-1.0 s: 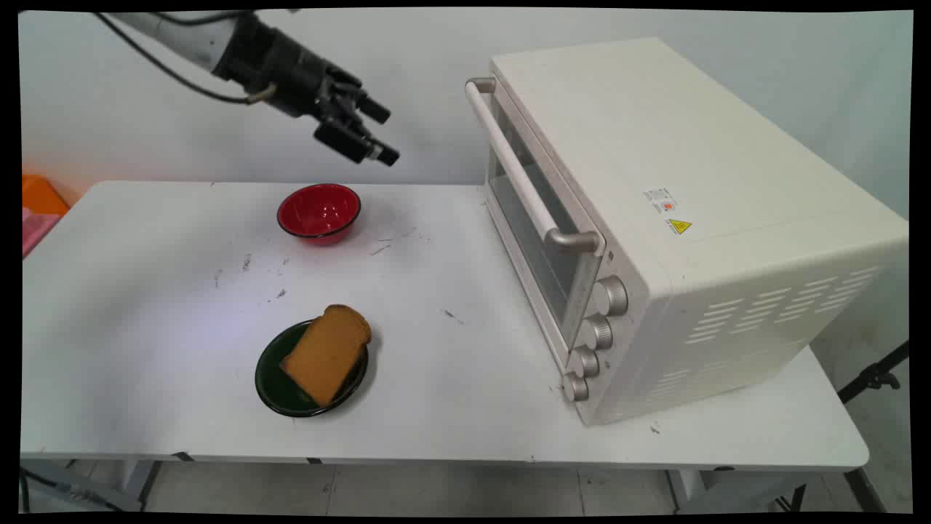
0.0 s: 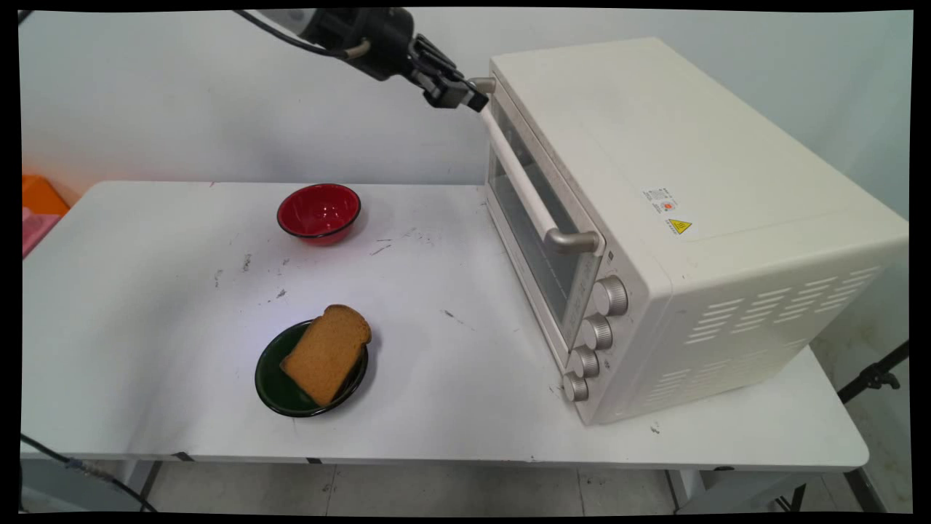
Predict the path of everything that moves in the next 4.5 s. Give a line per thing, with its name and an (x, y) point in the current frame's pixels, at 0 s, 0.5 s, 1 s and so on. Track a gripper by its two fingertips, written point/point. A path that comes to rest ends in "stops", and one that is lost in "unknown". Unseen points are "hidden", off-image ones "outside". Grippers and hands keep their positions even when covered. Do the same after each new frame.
glass oven door with handle: (534, 217) (534, 217) (534, 217) (530, 218) (519, 220) (504, 226) (488, 235) (473, 244) (462, 255) (455, 263)
robot gripper: (484, 105)/(477, 96) (507, 117)/(500, 109) (519, 132)/(513, 125) (519, 142)/(514, 135) (499, 152)/(495, 145) (472, 166)/(469, 157) (443, 184)/(440, 175) (417, 201)/(415, 192) (398, 217)/(395, 208) (386, 229)/(384, 220)

